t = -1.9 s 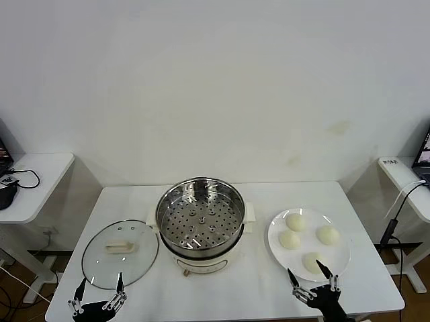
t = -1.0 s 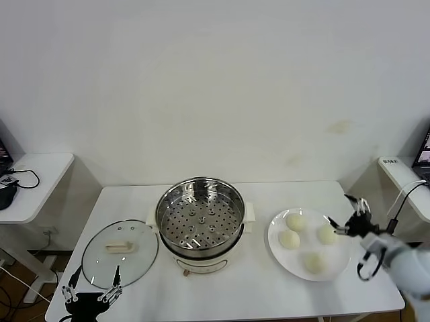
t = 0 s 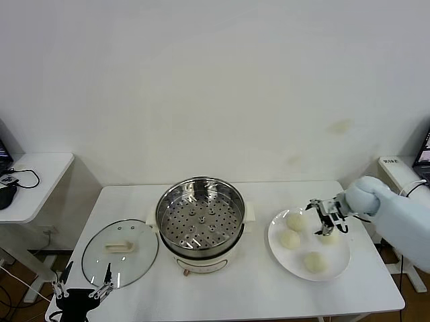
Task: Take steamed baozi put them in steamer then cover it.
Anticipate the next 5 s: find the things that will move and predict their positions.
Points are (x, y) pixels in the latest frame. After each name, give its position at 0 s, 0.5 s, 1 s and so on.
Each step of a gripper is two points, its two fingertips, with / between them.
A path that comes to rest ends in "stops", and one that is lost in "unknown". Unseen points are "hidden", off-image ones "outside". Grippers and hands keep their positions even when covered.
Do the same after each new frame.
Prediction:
white baozi: (296, 222) (296, 222) (297, 221) (297, 220) (297, 207) (277, 179) (224, 177) (200, 189) (198, 197) stops
robot's left gripper: (76, 263)/(112, 264) (71, 264)/(107, 265) (70, 264)/(107, 265) (70, 265)/(107, 266) (71, 263)/(108, 264) (74, 261)/(110, 262) (70, 258)/(106, 259) (67, 259)/(103, 260) (67, 260)/(104, 260) (68, 259)/(104, 259) (68, 256)/(105, 257)
robot's right gripper: (307, 211)/(314, 234) (298, 209)/(306, 230) (296, 212)/(304, 232) (297, 215)/(302, 230) (300, 200)/(306, 215) (276, 163)/(282, 180) (217, 165)/(227, 181) (192, 184)/(206, 195) (192, 191)/(208, 200) (192, 180)/(213, 191) (225, 162)/(241, 184)

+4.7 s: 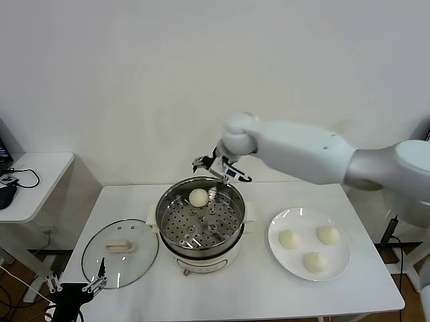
white baozi: (290, 240) (290, 240) (290, 240) (290, 240) (290, 240) (289, 239) (288, 232) (277, 205) (237, 183) (194, 196) (179, 212)
robot's left gripper: (69, 258)/(105, 259) (70, 256)/(106, 257) (69, 256)/(105, 258) (66, 259)/(102, 261) (64, 261)/(100, 263) (65, 262)/(100, 264) (64, 263)/(100, 264) (64, 260)/(101, 262) (61, 257)/(98, 259) (56, 257)/(93, 257) (57, 257)/(94, 257)
robot's right gripper: (198, 170)/(218, 185) (253, 166)/(265, 190) (293, 198)/(301, 223) (301, 224)/(308, 248) (293, 225)/(299, 248) (286, 227)/(290, 247) (288, 227)/(291, 242) (281, 198)/(283, 214) (233, 169)/(235, 187) (190, 188)/(192, 206) (179, 205)/(181, 222)

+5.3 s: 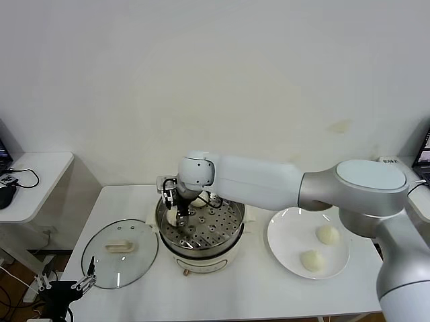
white baozi: (312, 260) (312, 260) (312, 260) (312, 260) (312, 260) (312, 260) (312, 260) (306, 232) (300, 205) (244, 194) (210, 206)
robot's left gripper: (58, 257)/(95, 257) (59, 256)/(96, 257) (64, 253)/(100, 255) (68, 255)/(104, 257) (68, 259)/(103, 261) (67, 260)/(102, 262) (67, 260)/(102, 262) (68, 258)/(103, 260) (68, 257)/(103, 259) (66, 256)/(101, 258) (61, 255)/(98, 256)
robot's right gripper: (176, 207)/(178, 225) (188, 189)/(194, 214) (249, 178)/(259, 203) (297, 208)/(308, 234) (311, 240)/(323, 266) (312, 248)/(322, 273) (311, 250)/(318, 269) (313, 245)/(319, 261) (298, 196)/(302, 214) (244, 168)/(251, 187) (202, 200)/(214, 215)

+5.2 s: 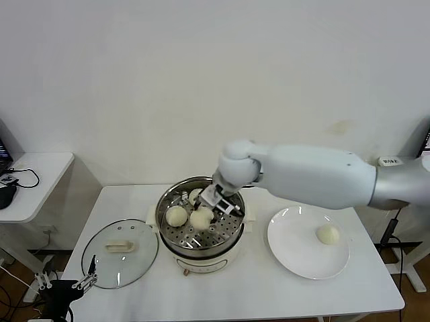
white baozi: (202, 218) (198, 235) stops
white baozi: (328, 235) (328, 235) (328, 235) (328, 235) (328, 235) (328, 235) (328, 235) (328, 234) (328, 233) (322, 219) (285, 190)
robot's left gripper: (59, 255)/(96, 256) (59, 255)/(95, 256) (59, 255)/(96, 256) (60, 253)/(97, 255) (68, 249)/(104, 252) (70, 251)/(105, 254) (68, 254)/(104, 257) (67, 255)/(102, 258) (66, 256)/(102, 258) (65, 255)/(101, 257) (66, 252)/(102, 255)
robot's right gripper: (197, 210)/(210, 224) (191, 227)/(208, 237) (190, 226)/(213, 238) (202, 188)/(223, 207) (262, 176)/(274, 200) (314, 200)/(321, 224) (334, 220)/(340, 243) (328, 224)/(333, 246) (325, 226)/(329, 243) (325, 218)/(329, 234) (288, 175)/(291, 192)

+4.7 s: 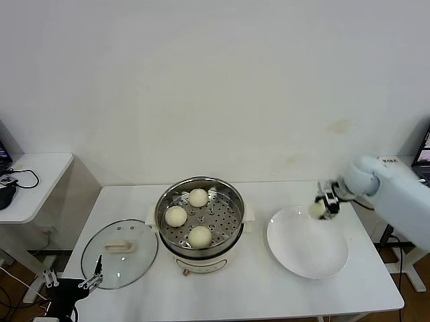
white baozi: (318, 211) (263, 176) (246, 190) (230, 204) (220, 213) stops
robot's left gripper: (66, 254)/(102, 256) (66, 251)/(101, 253) (63, 249)/(100, 251) (63, 249)/(99, 251) (63, 250)/(99, 252) (64, 247)/(101, 249) (63, 244)/(99, 244) (57, 245)/(93, 249) (70, 253)/(91, 267) (92, 248)/(103, 264) (104, 242)/(112, 258)
robot's right gripper: (317, 203)/(320, 219) (261, 168)/(264, 186) (221, 189)/(223, 207) (219, 202)/(220, 219) (220, 199)/(221, 222) (220, 185)/(220, 210) (229, 167)/(218, 192) (279, 167)/(253, 181) (348, 205)/(317, 207) (376, 219)/(342, 219) (388, 226)/(351, 225)

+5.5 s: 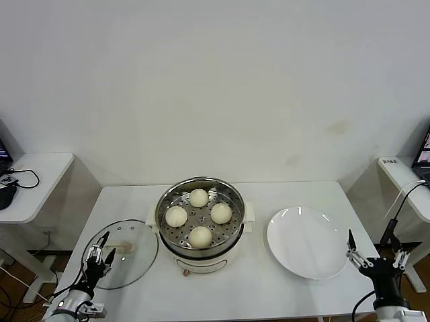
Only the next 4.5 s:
glass lid with cream handle: (120, 254) (120, 254) (120, 254) (120, 254) (113, 254) (100, 250) (85, 235) (119, 222) (153, 209) (186, 200)
robot's left gripper: (109, 234)/(116, 250) (111, 226)/(117, 242) (112, 222)/(118, 238) (114, 223)/(119, 236) (115, 229)/(116, 232) (100, 228)/(100, 230) (76, 207)/(77, 208) (107, 187)/(107, 189) (149, 182)/(150, 184) (181, 173)/(182, 175)
robot's right gripper: (391, 230)/(353, 229) (390, 233)/(353, 232) (387, 235)/(350, 234) (383, 236)/(347, 235) (380, 233)/(344, 232) (369, 228)/(334, 228) (358, 225)/(325, 227) (344, 224)/(312, 228) (323, 226)/(293, 231) (312, 228)/(283, 234)

